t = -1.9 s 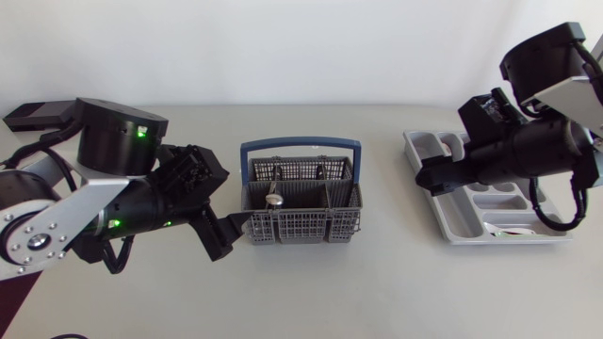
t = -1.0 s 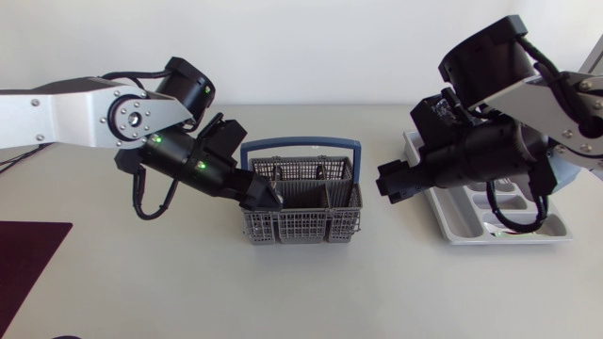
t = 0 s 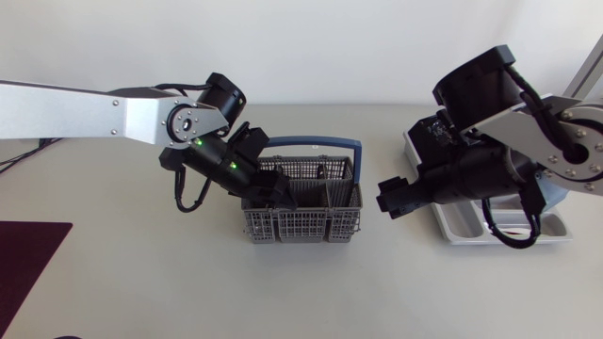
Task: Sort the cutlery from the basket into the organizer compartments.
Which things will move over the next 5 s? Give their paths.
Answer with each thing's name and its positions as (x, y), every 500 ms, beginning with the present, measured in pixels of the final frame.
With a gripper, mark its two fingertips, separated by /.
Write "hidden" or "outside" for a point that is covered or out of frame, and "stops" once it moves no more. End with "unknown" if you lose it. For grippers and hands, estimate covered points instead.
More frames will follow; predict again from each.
gray cutlery basket with blue handle: (301, 195) (305, 194) (308, 194) (309, 194) (309, 194) (309, 194) (309, 194) (309, 194) (309, 194) (313, 194) (318, 194)
small metal spoon: hidden hidden (287, 208) (289, 208) (290, 208) hidden hidden (289, 209) (291, 209) (296, 209) (301, 209)
robot's left gripper: (272, 208)/(297, 215) (277, 209)/(298, 214) (280, 205)/(300, 210) (286, 208)/(306, 212) (289, 208)/(309, 213) (287, 208)/(307, 216) (287, 206)/(302, 213) (286, 206)/(297, 211) (286, 207)/(294, 212) (290, 210)/(295, 213) (295, 210)/(295, 210)
robot's right gripper: (380, 202)/(416, 188) (381, 201)/(417, 188) (383, 204)/(420, 190) (385, 210)/(421, 196) (388, 213)/(424, 198) (394, 218)/(429, 204) (394, 219)/(428, 205) (394, 219)/(428, 205) (394, 219)/(428, 204) (395, 223)/(429, 207) (397, 228)/(431, 212)

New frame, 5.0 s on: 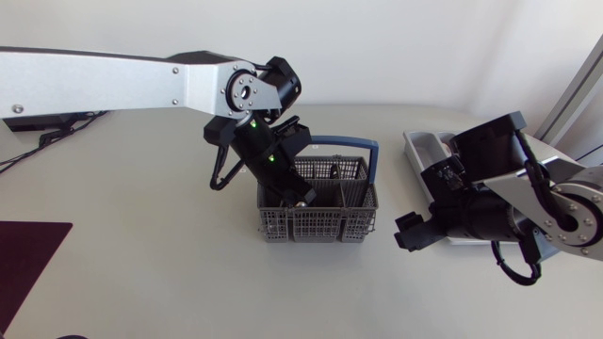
gray cutlery basket with blue handle: (318, 194) (320, 195) (329, 197) (337, 199) (342, 200) (342, 200) (342, 200) (344, 200) stops
small metal spoon: (301, 209) (304, 210) (312, 211) (320, 213) (325, 214) (324, 214) (324, 214) hidden hidden hidden hidden
robot's left gripper: (295, 210)/(295, 210) (297, 212)/(299, 214) (300, 214)/(307, 220) (309, 215)/(313, 218) (320, 218)/(320, 218) (314, 213)/(314, 213) (313, 212)/(320, 216) (321, 210)/(332, 217) (320, 212)/(331, 219) (328, 218)/(330, 219) (329, 215)/(329, 216)

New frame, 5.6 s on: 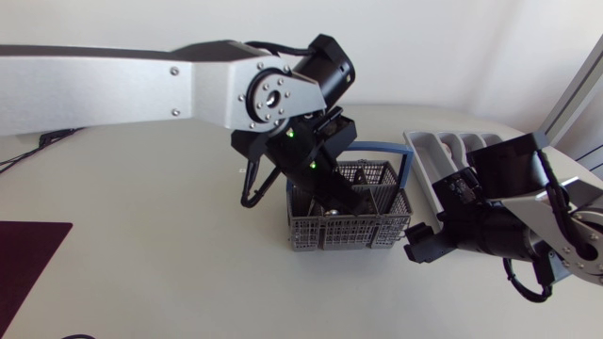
robot's left gripper: (329, 207)/(337, 213) (327, 210)/(337, 219) (326, 208)/(336, 217) (333, 214)/(341, 221) (340, 220)/(341, 221) (336, 220)/(337, 221) (316, 194)/(327, 204) (273, 212)/(282, 225) (276, 210)/(284, 222) (281, 211)/(290, 223) (286, 216)/(295, 228)
robot's right gripper: (405, 235)/(439, 219) (406, 238)/(440, 221) (405, 236)/(439, 220) (405, 238)/(439, 221) (405, 238)/(440, 222) (409, 236)/(444, 220) (395, 218)/(430, 198) (340, 214)/(373, 196) (321, 216)/(351, 204) (326, 213)/(349, 208) (324, 213)/(342, 209)

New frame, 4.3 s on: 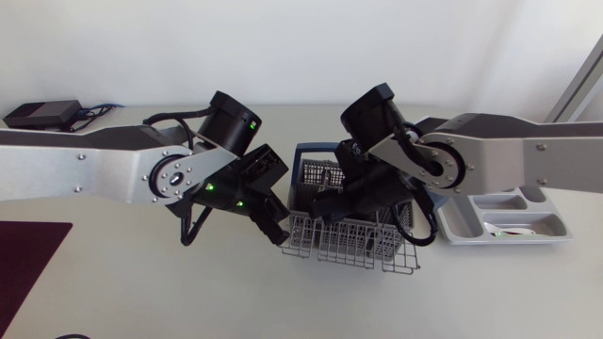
gray cutlery basket with blue handle: (351, 206) (353, 205) (363, 201) (376, 198) (391, 197) (403, 196) (412, 195) (418, 195) (424, 195) (428, 197) (427, 200)
small metal spoon: hidden hidden hidden (361, 216) (380, 216) (390, 215) (399, 215) (407, 215) (414, 216) hidden (398, 209)
gray cutlery organizer tray: (482, 187) (482, 187) (482, 187) (482, 187) (483, 187) (485, 187) (488, 188) (490, 188) (493, 188) stops
robot's left gripper: (278, 210)/(287, 223) (284, 213)/(293, 225) (293, 222)/(301, 235) (299, 232)/(307, 246) (333, 209)/(342, 225) (344, 206)/(353, 221) (353, 212)/(363, 227) (369, 214)/(380, 233) (371, 215)/(382, 234) (372, 214)/(383, 233) (368, 210)/(379, 228)
robot's right gripper: (321, 214)/(347, 206) (325, 214)/(346, 209) (330, 216)/(345, 213) (350, 214)/(359, 212) (367, 213)/(375, 211) (379, 210)/(387, 209) (393, 209)/(401, 207) (411, 204)/(419, 202) (415, 209)/(428, 207) (418, 213)/(433, 210) (439, 214)/(454, 210)

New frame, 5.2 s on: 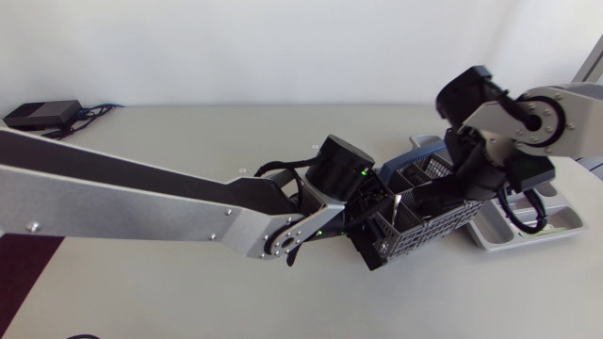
gray cutlery basket with blue handle: (426, 201) (419, 201) (386, 201) (346, 199) (332, 196) stops
small metal spoon: (398, 209) (389, 208) (354, 203) (315, 197) (301, 195) (301, 195) (301, 195) (301, 195) hidden hidden (305, 195)
robot's left gripper: (368, 210)/(379, 228) (363, 206)/(374, 225) (309, 196)/(321, 212) (276, 192)/(287, 207) (266, 193)/(277, 208) (267, 190)/(278, 208) stops
robot's right gripper: (450, 204)/(467, 200) (479, 192)/(496, 194) (440, 213)/(456, 214) (403, 219)/(418, 218) (395, 202)/(411, 201) (377, 191)/(398, 186) (318, 204)/(338, 197) (305, 205)/(324, 198) (310, 205)/(327, 198) (315, 204)/(321, 202) (323, 195)/(325, 195)

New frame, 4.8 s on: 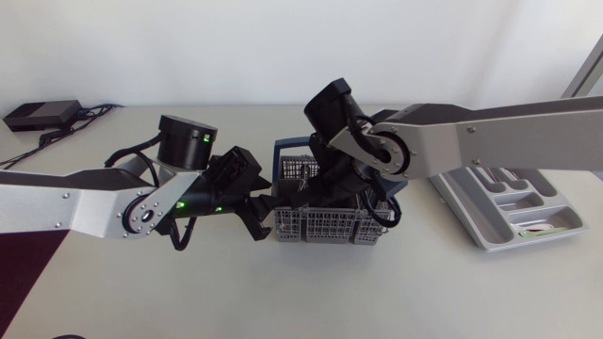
gray cutlery basket with blue handle: (333, 196) (335, 200) (337, 205) (337, 205) (337, 205) (337, 205) (337, 205) (337, 205) (334, 207) (327, 209) (323, 210)
small metal spoon: (302, 195) (310, 195) (370, 170) (483, 165) (529, 192) (547, 211) (535, 225) (533, 228) (533, 228) hidden (514, 229)
gray cutlery organizer tray: (497, 188) (497, 188) (497, 188) (497, 188) (497, 188) (497, 188) (497, 188) (497, 188) (495, 188) (489, 187) (484, 186)
robot's left gripper: (270, 193)/(282, 209) (270, 193)/(282, 209) (270, 192)/(282, 210) (269, 193)/(281, 210) (266, 194)/(278, 212) (265, 195)/(278, 213) (263, 195)/(276, 213) (261, 196)/(274, 214) (257, 197)/(269, 216) (250, 197)/(263, 216) (243, 201)/(256, 220)
robot's right gripper: (321, 195)/(323, 194) (328, 195)/(329, 194) (360, 153)/(362, 153) (481, 144)/(483, 144) (529, 184)/(530, 184) (549, 192)/(551, 192) (545, 209)/(549, 208) (523, 214)/(559, 206) (483, 228)/(501, 225) (455, 228)/(468, 226) (454, 208)/(477, 203)

